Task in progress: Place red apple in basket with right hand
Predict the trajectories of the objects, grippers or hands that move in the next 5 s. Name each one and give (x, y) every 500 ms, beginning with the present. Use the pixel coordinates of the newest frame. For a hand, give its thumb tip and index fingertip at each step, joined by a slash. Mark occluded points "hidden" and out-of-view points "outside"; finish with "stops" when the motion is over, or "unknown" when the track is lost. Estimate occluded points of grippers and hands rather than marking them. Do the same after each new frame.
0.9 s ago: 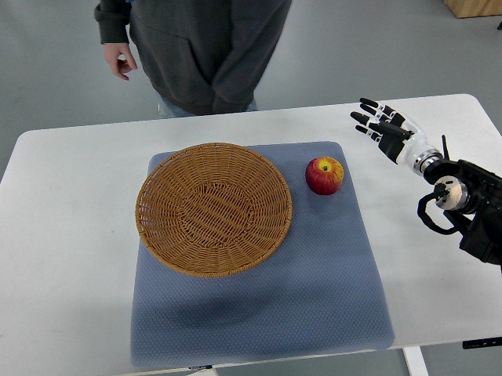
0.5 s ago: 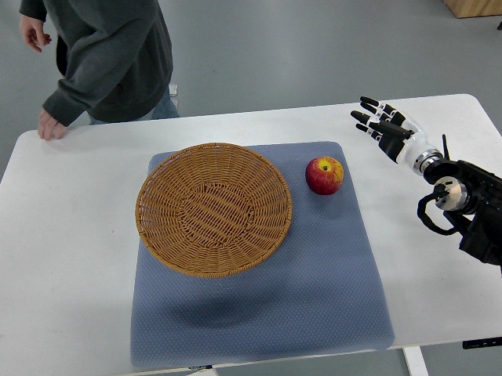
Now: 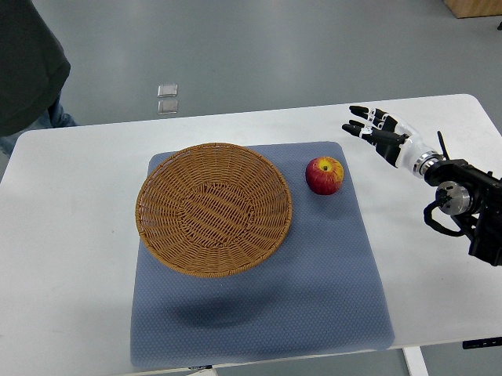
red apple: (325, 175) (325, 175) (325, 175) (326, 179) (331, 174) (289, 117) (195, 168) (213, 201) (223, 198) (227, 223) (220, 225)
black and white robot hand: (363, 136)/(343, 126) (347, 150)/(325, 146) (325, 174)/(315, 146) (325, 190)/(308, 163) (325, 184)/(312, 161) (282, 128)/(268, 102) (194, 188)/(169, 165) (214, 221)/(189, 201) (215, 202)/(191, 181) (206, 146)/(188, 112) (292, 110)/(296, 83)

